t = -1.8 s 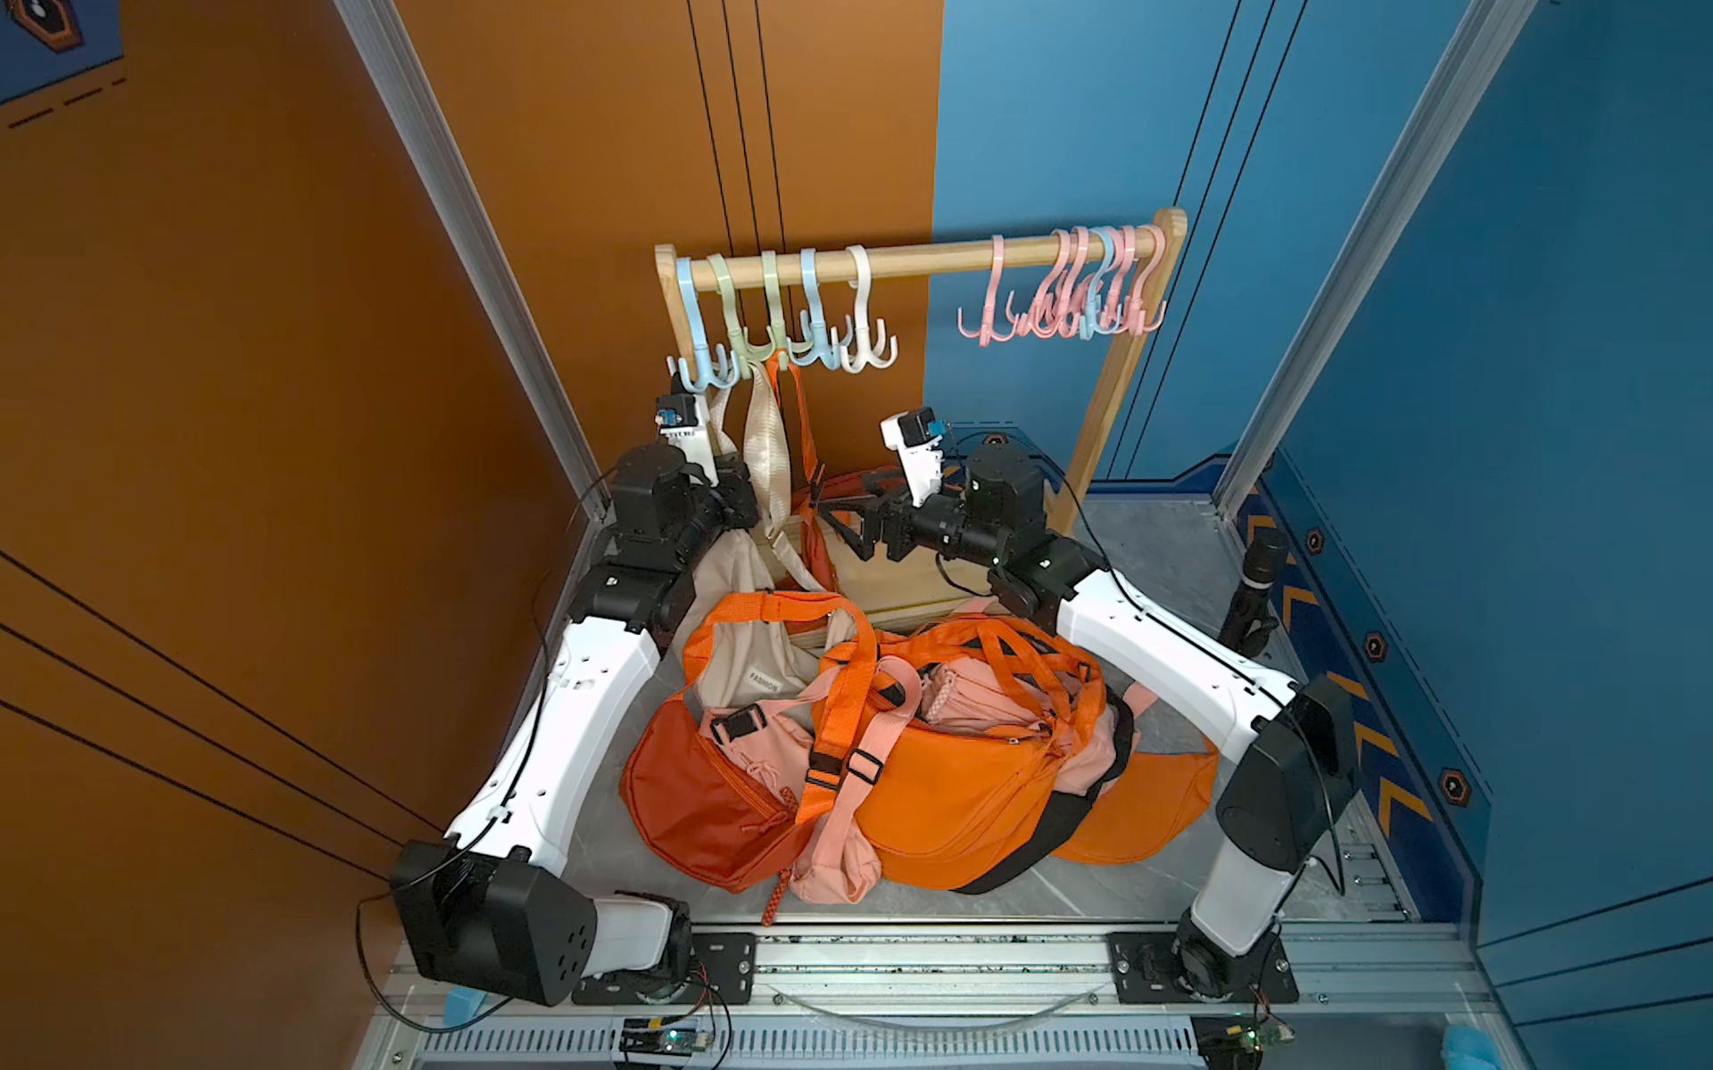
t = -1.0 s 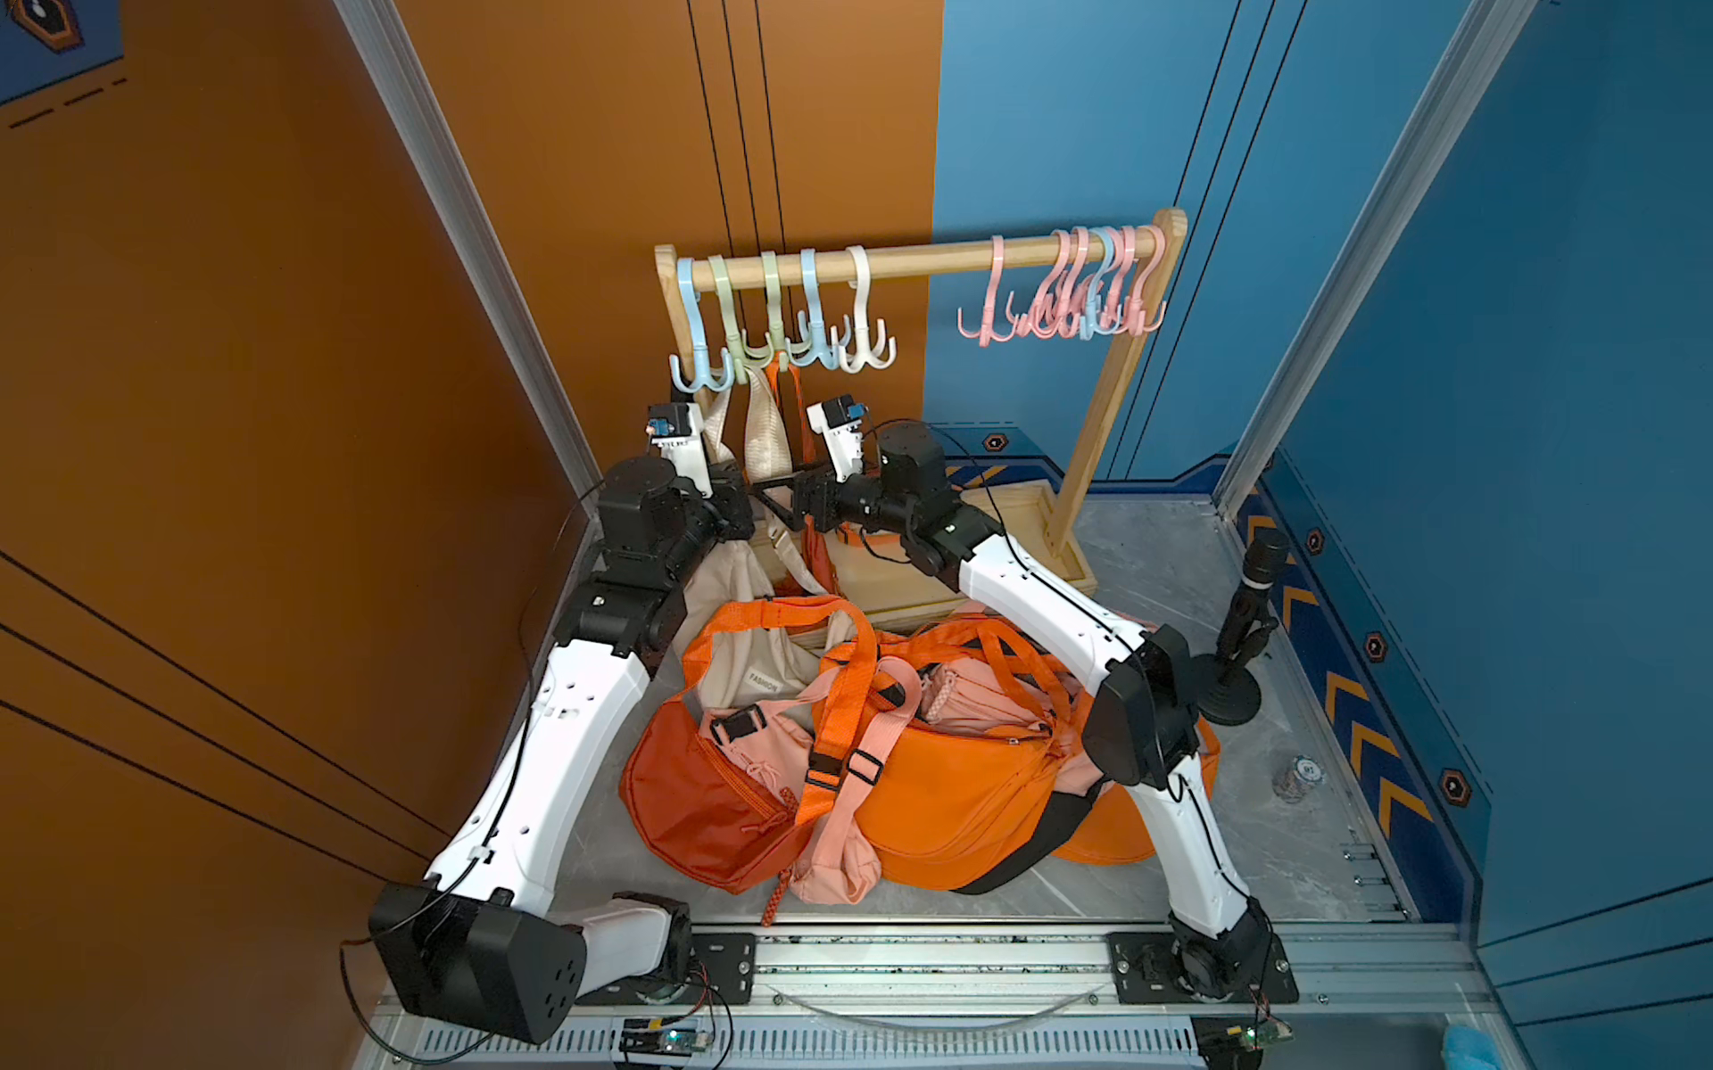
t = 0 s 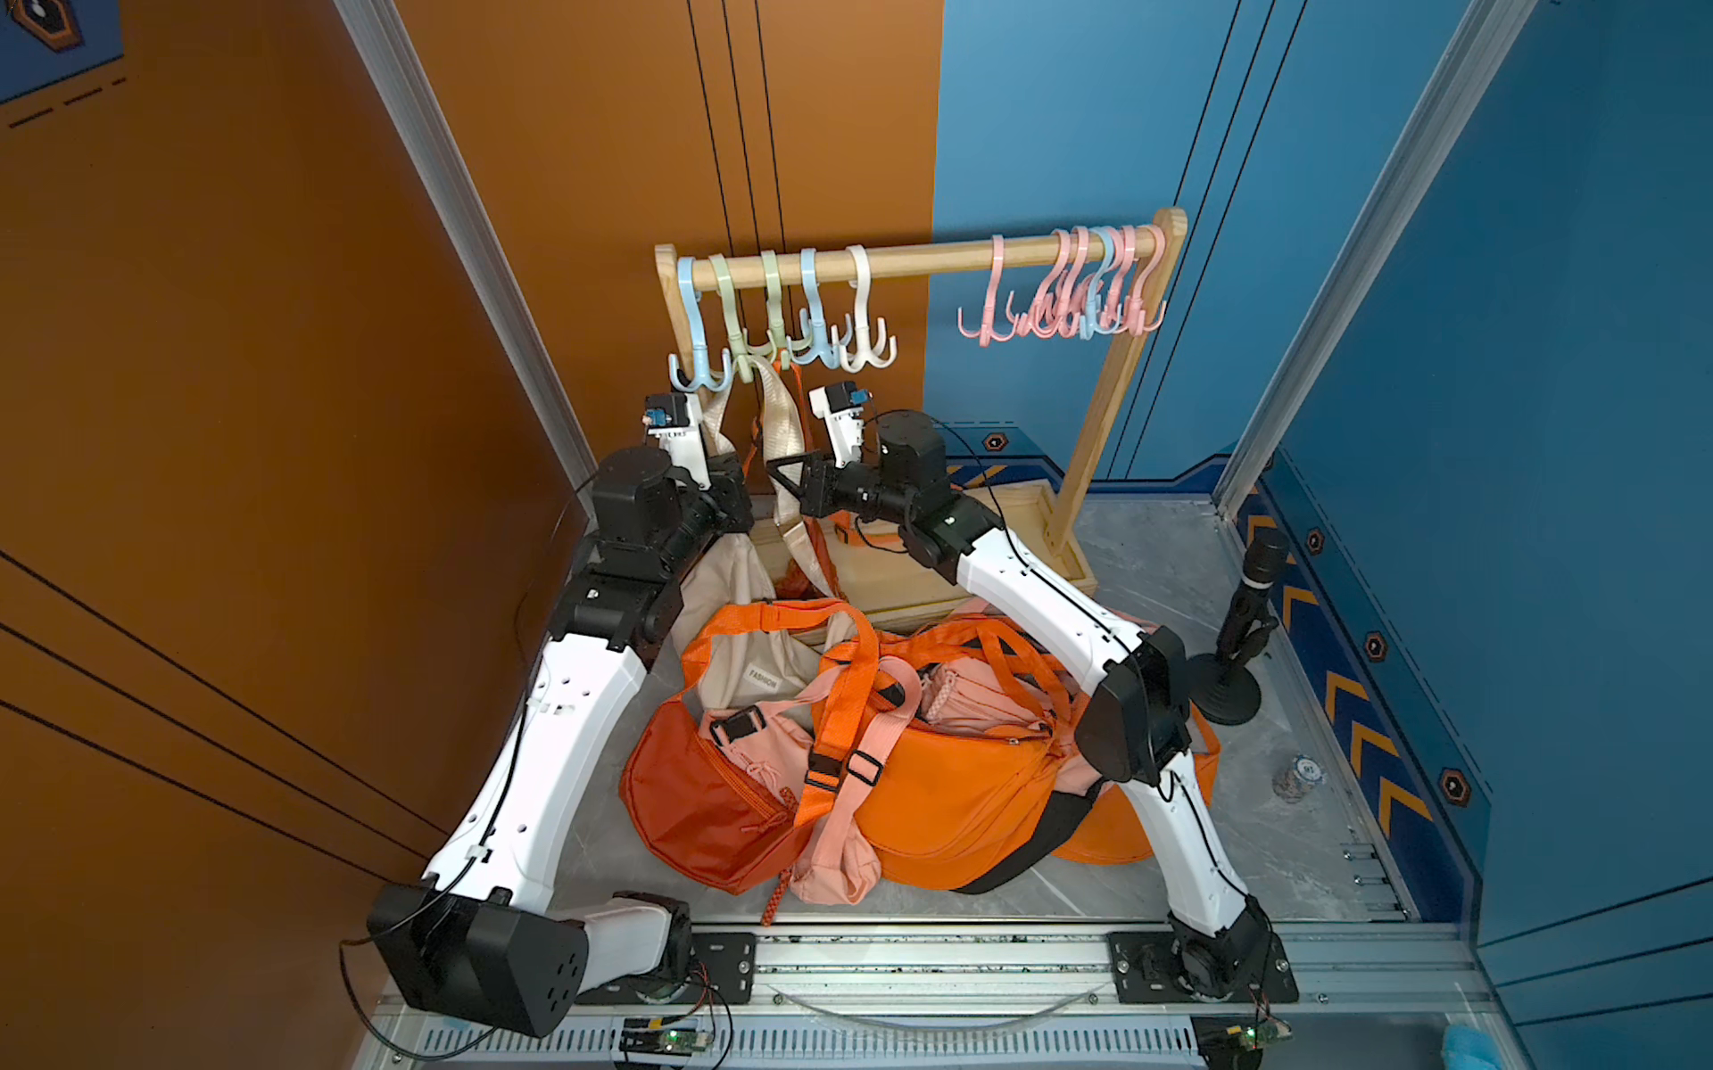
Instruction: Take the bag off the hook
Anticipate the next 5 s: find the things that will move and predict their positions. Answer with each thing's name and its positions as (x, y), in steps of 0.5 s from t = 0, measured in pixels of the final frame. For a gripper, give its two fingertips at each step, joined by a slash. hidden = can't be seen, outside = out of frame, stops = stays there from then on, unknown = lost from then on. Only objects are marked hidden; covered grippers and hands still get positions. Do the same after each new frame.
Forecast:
beige sling bag: (755, 588) (760, 572) (755, 556) (758, 549) (762, 542) (766, 535) (769, 532) (770, 521) (765, 516) (740, 517) (683, 567)
left gripper: (717, 449)/(728, 452) (733, 423)/(744, 425) (731, 412)/(741, 415) (719, 391)/(731, 393) (707, 371)/(720, 372) (696, 350)/(709, 350) (734, 343)/(747, 346) (738, 338)/(749, 341) (693, 340)/(706, 342) (622, 345)/(636, 345) (512, 412)/(529, 411)
right gripper: (768, 465)/(774, 460) (776, 439)/(781, 433) (790, 431)/(795, 425) (794, 422)/(799, 416) (799, 413)/(804, 407) (803, 404)/(808, 399) (793, 427)/(799, 422) (790, 423)/(795, 417) (801, 409)/(806, 403) (789, 409)/(794, 403) (757, 478)/(762, 470)

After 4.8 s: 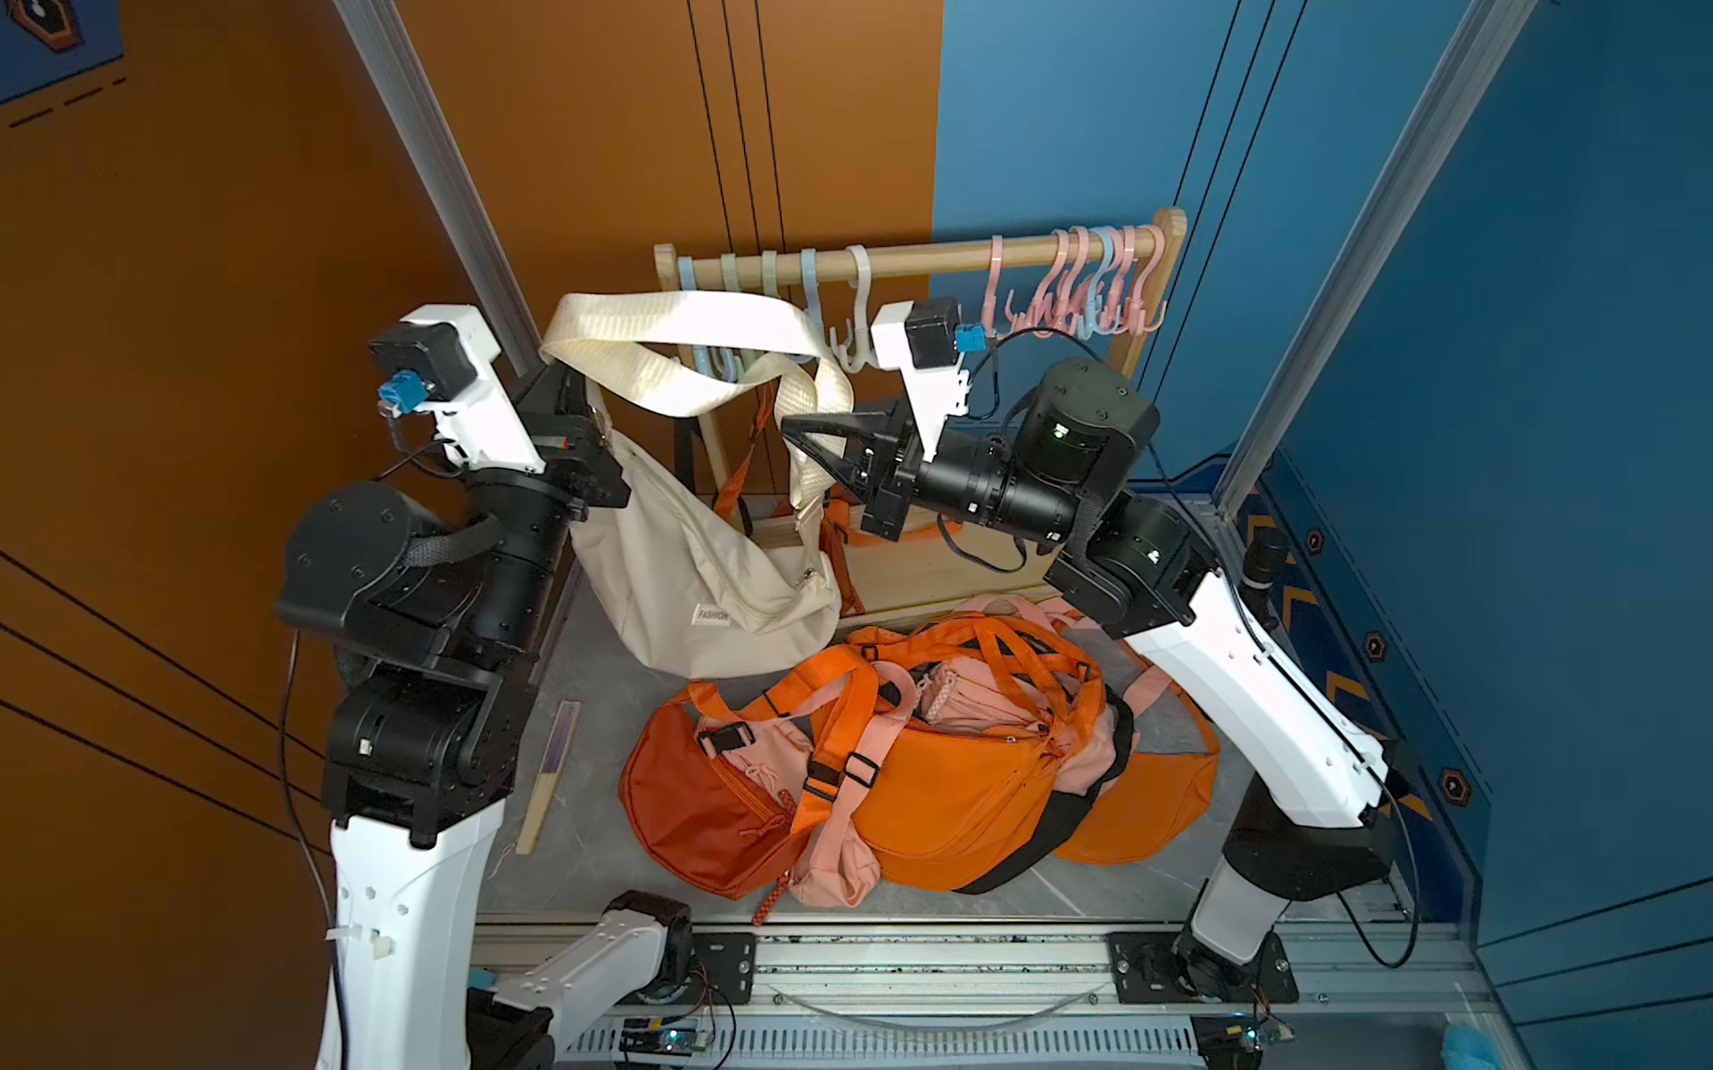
beige sling bag: (707, 530) (649, 622) (597, 705) (598, 745) (679, 750) (674, 752) (677, 749) (680, 752) stops
left gripper: (554, 364)/(570, 364) (450, 484)/(467, 483) (374, 583)/(392, 581) (441, 588)/(457, 588) (605, 577)/(618, 577) (649, 606)/(661, 607) (701, 611)/(716, 616) (704, 617)/(730, 626) (672, 608)/(710, 618) (681, 556)/(722, 564) (708, 511)/(748, 516)
right gripper: (779, 425)/(784, 417) (724, 558)/(729, 550) (678, 669)/(684, 661) (689, 682)/(694, 675) (769, 649)/(774, 644) (808, 644)/(814, 639) (825, 636)/(834, 628) (850, 612)/(870, 598) (882, 565)/(918, 549) (905, 551)/(956, 528) (909, 562)/(964, 533)

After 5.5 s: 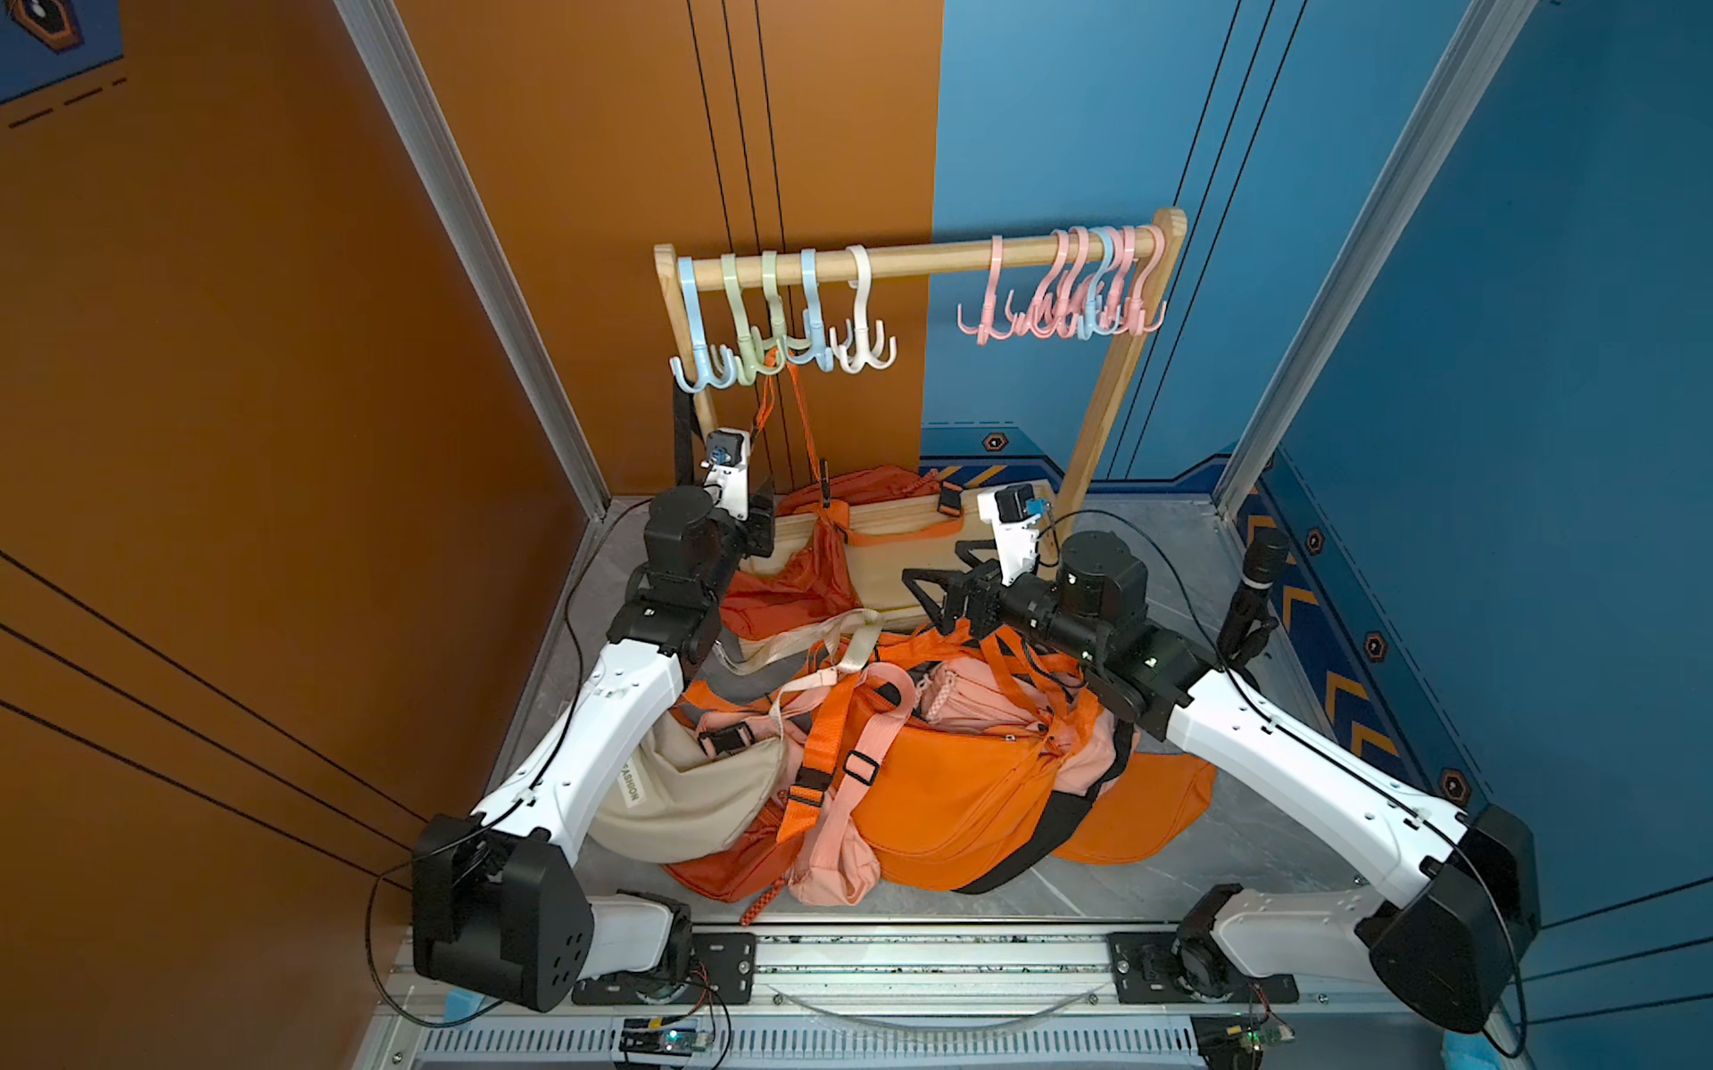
left gripper: (728, 490)/(768, 492) (739, 485)/(775, 490) (735, 482)/(772, 487) (743, 485)/(781, 496) (756, 489)/(793, 507) (763, 490)/(800, 513) (749, 476)/(784, 498) (759, 463)/(783, 479) (751, 468)/(762, 473) (746, 487)/(756, 492) (752, 499)/(762, 504)
right gripper: (902, 575)/(956, 543) (897, 577)/(951, 550) (884, 561)/(935, 538) (876, 552)/(926, 529) (871, 547)/(920, 522) (868, 543)/(915, 516) (870, 543)/(915, 516) (870, 539)/(916, 513) (865, 528)/(912, 506) (829, 473)/(877, 456) (802, 453)/(843, 437)

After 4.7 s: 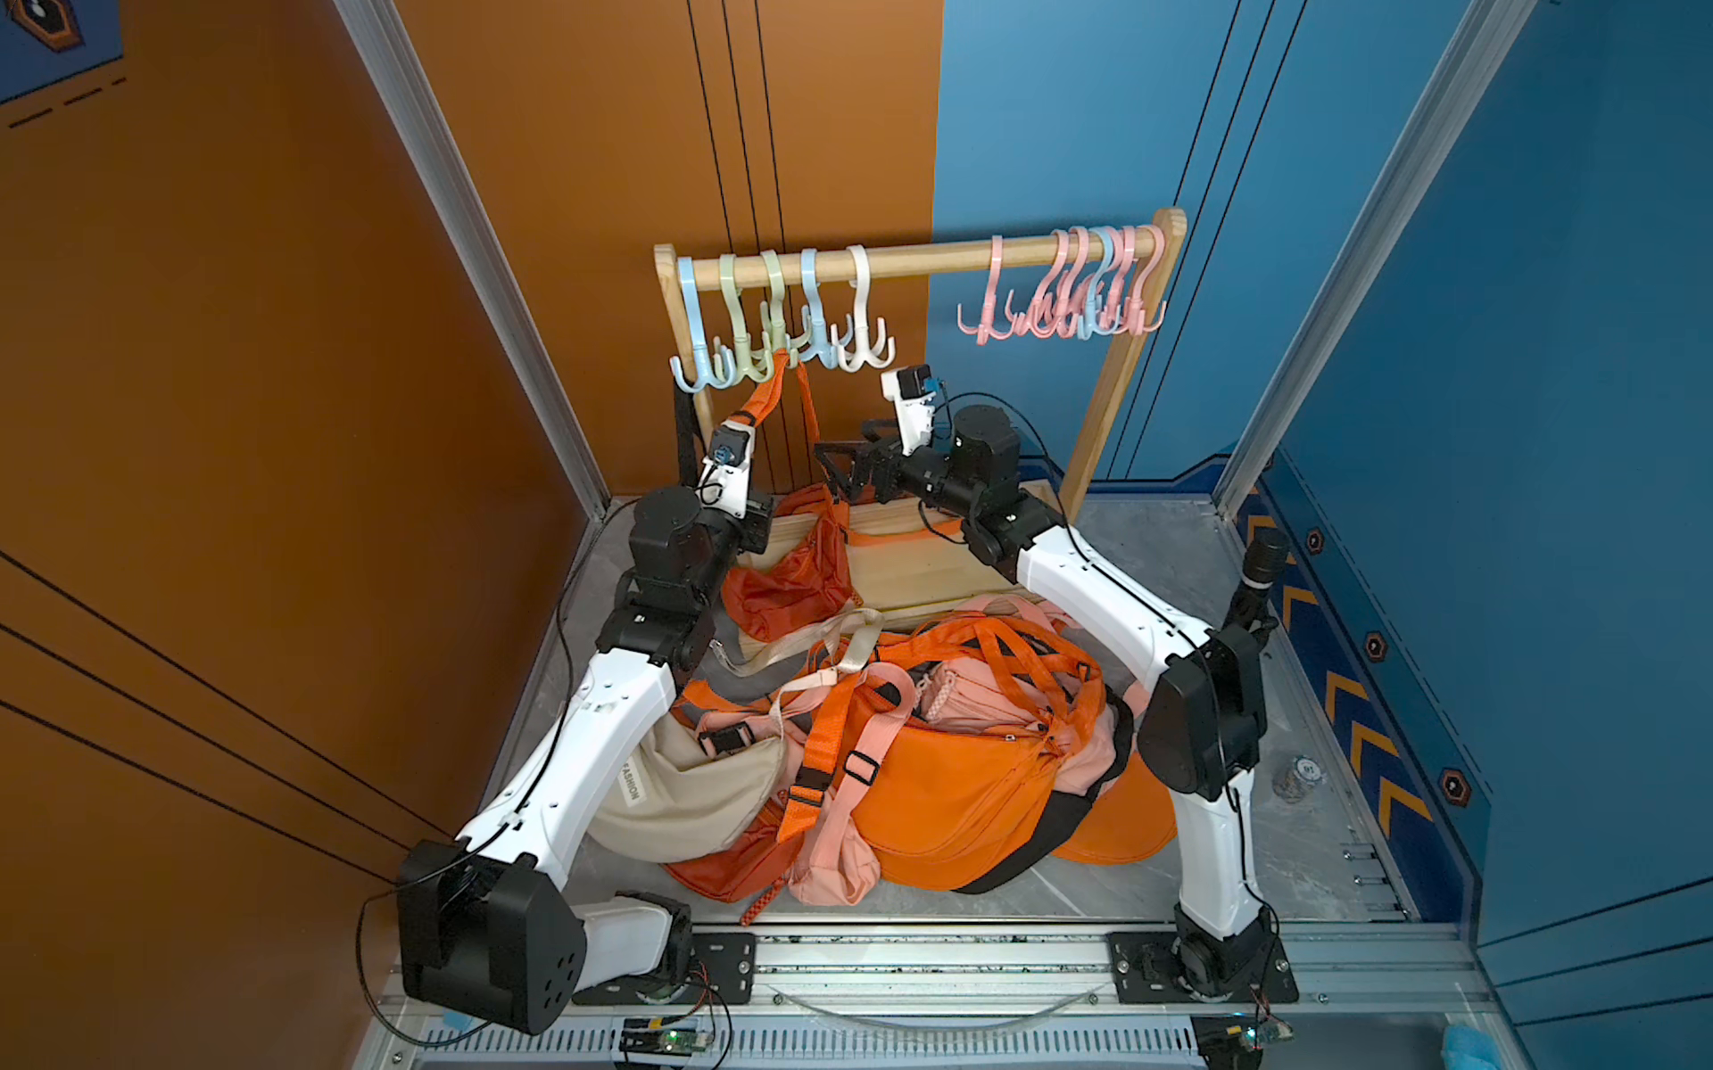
red-orange bag with orange strap: (787, 556) (787, 556) (791, 553) (801, 547) (813, 521) (805, 524) (710, 645) (647, 754) (660, 811) (704, 808) (724, 803)
left gripper: (747, 492)/(757, 498) (755, 503)/(766, 508) (753, 503)/(763, 509) (755, 490)/(766, 495) (753, 450)/(764, 456) (723, 434)/(734, 439) (574, 531)/(588, 533) (453, 636)/(469, 637) (476, 693)/(490, 697) (629, 651)/(640, 656) (703, 613)/(714, 618)
right gripper: (814, 447)/(862, 431) (795, 457)/(830, 441) (813, 442)/(823, 437) (826, 432)/(831, 427) (842, 416)/(847, 411) (855, 413)/(860, 408) (787, 553)/(793, 546) (735, 682)/(741, 674) (731, 709)/(739, 702) (778, 644)/(786, 638) (831, 631)/(839, 626)

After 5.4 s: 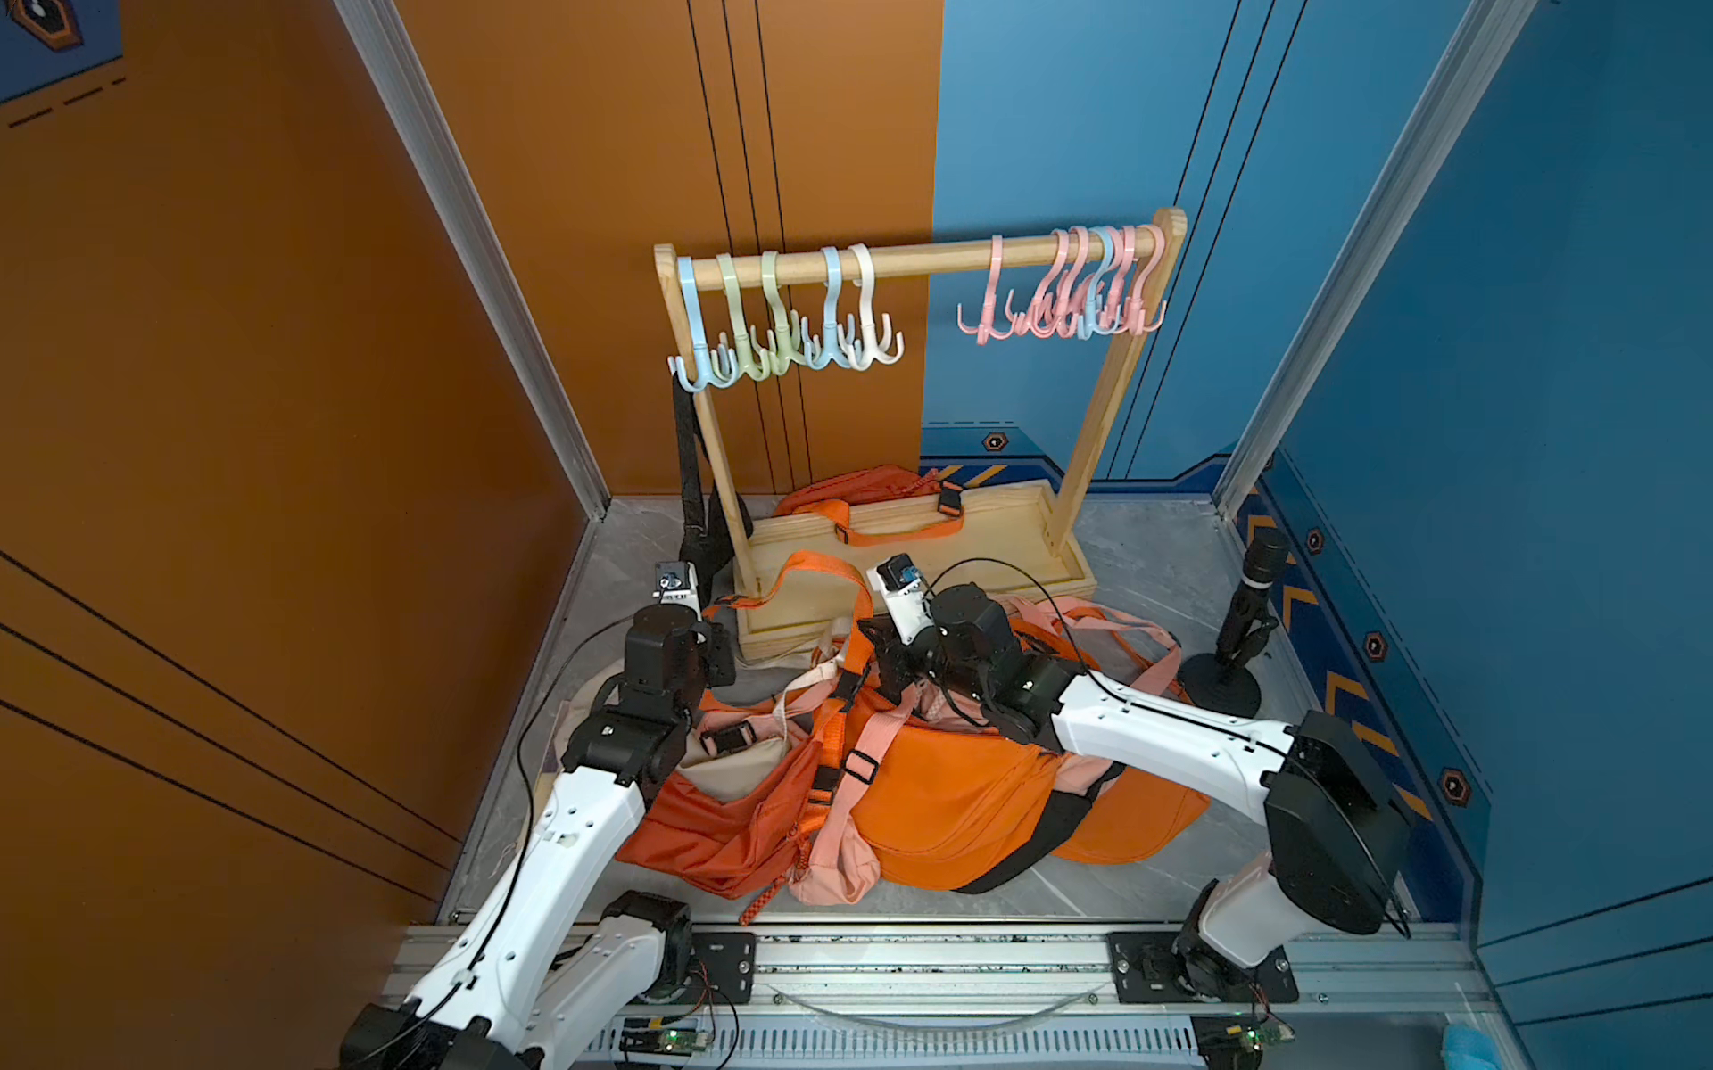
black sling bag: (699, 535) (699, 535) (699, 535) (699, 535) (699, 535) (699, 535) (699, 535) (704, 535) (721, 542) (769, 563) (785, 575)
light blue hook: (704, 337) (704, 337) (704, 337) (704, 337) (704, 337) (704, 337) (704, 337) (704, 337) (711, 335) (733, 328) (737, 327)
left gripper: (707, 610)/(717, 613) (705, 612)/(735, 616) (679, 627)/(722, 627) (640, 639)/(688, 630) (655, 572)/(701, 570) (670, 506)/(715, 511) (683, 449)/(723, 459) (687, 435)/(714, 441) (724, 423)/(739, 426) (819, 438)/(829, 443) (838, 491)/(858, 497)
right gripper: (859, 626)/(867, 621) (851, 629)/(874, 617) (845, 626)/(885, 606) (842, 620)/(895, 593) (837, 630)/(888, 604) (831, 640)/(881, 615) (828, 645)/(876, 621) (834, 634)/(882, 610) (848, 614)/(898, 589) (877, 583)/(931, 555) (881, 558)/(935, 532)

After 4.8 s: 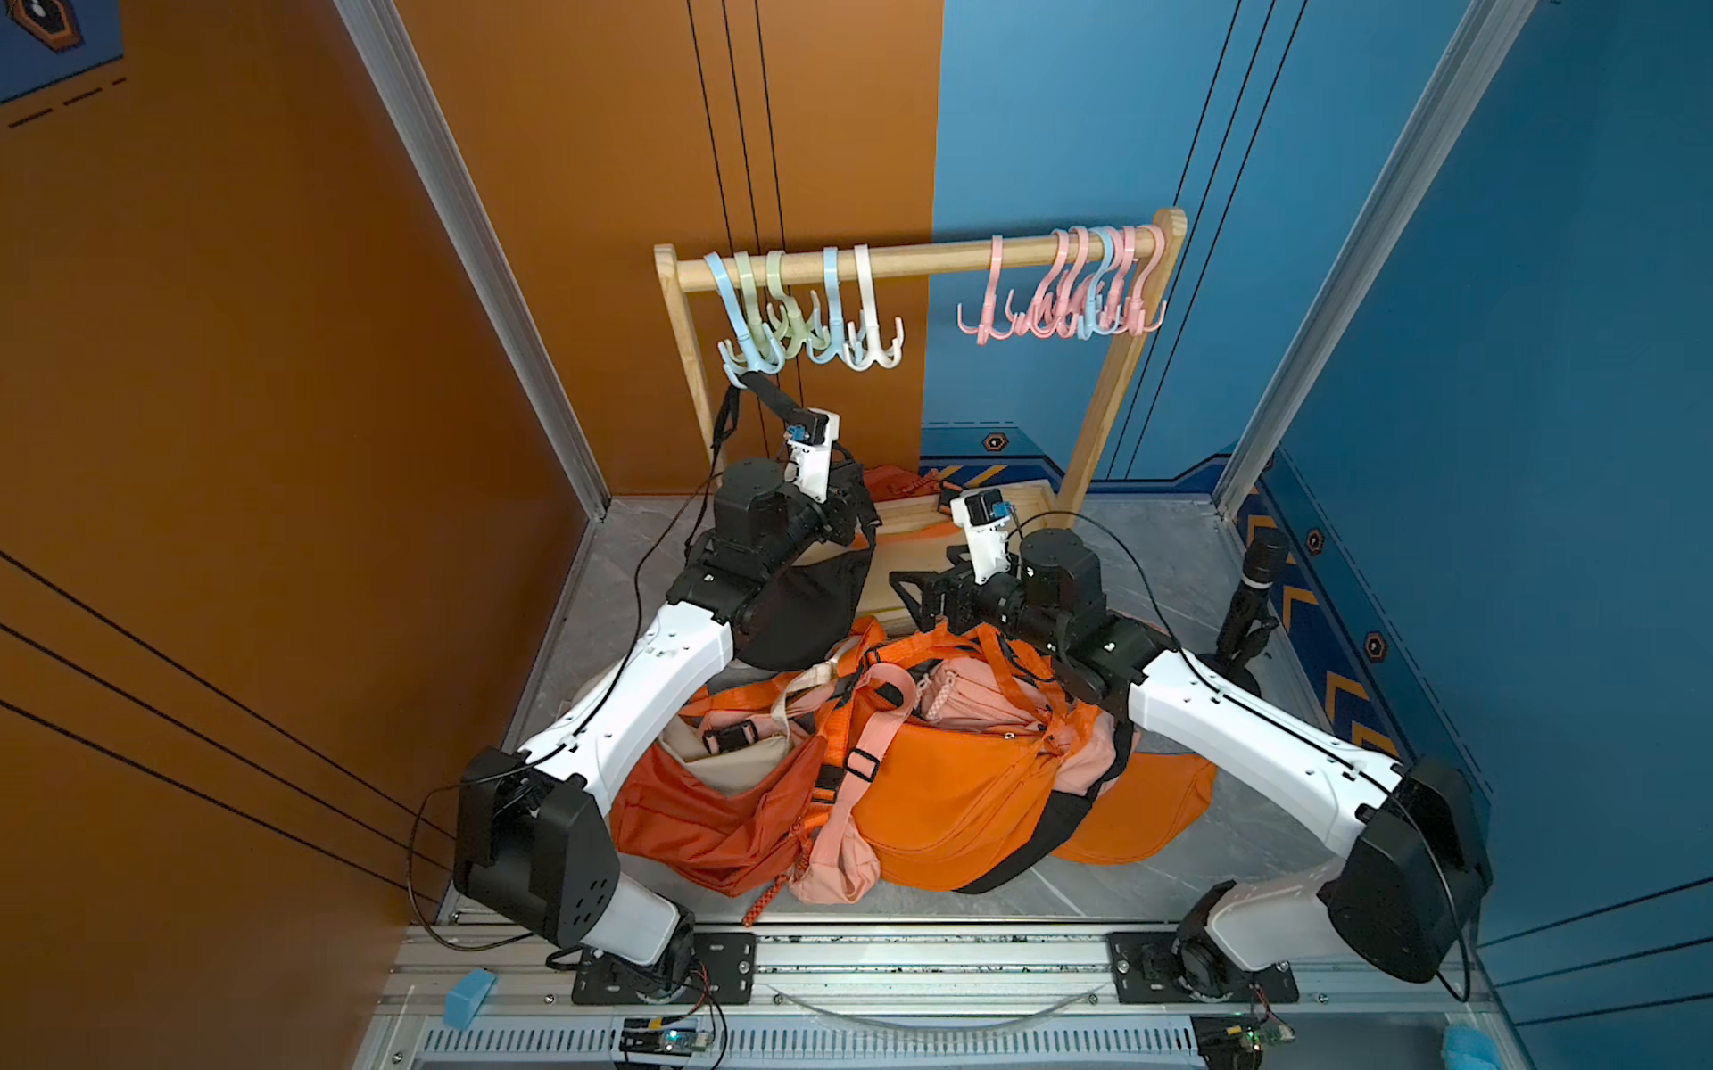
black sling bag: (790, 572) (779, 578) (771, 578) (771, 579) (771, 580) (772, 579) (774, 578) (775, 577) (775, 571) (769, 548) (755, 516)
left gripper: (846, 468)/(856, 473) (827, 524)/(859, 532) (701, 591)/(747, 588) (693, 604)/(737, 600) (685, 616)/(728, 611) (679, 590)/(721, 587) (682, 524)/(720, 523) (686, 496)/(712, 496) (686, 483)/(699, 485) (671, 459)/(682, 461) (640, 425)/(650, 428)
right gripper: (889, 575)/(942, 548) (870, 532)/(923, 508) (816, 500)/(862, 487) (805, 495)/(840, 483) (794, 490)/(819, 479) (798, 481)/(811, 473) (815, 471)/(823, 466) (818, 469)/(826, 464) (817, 470)/(826, 464) (819, 462)/(827, 457) (808, 455)/(816, 449)

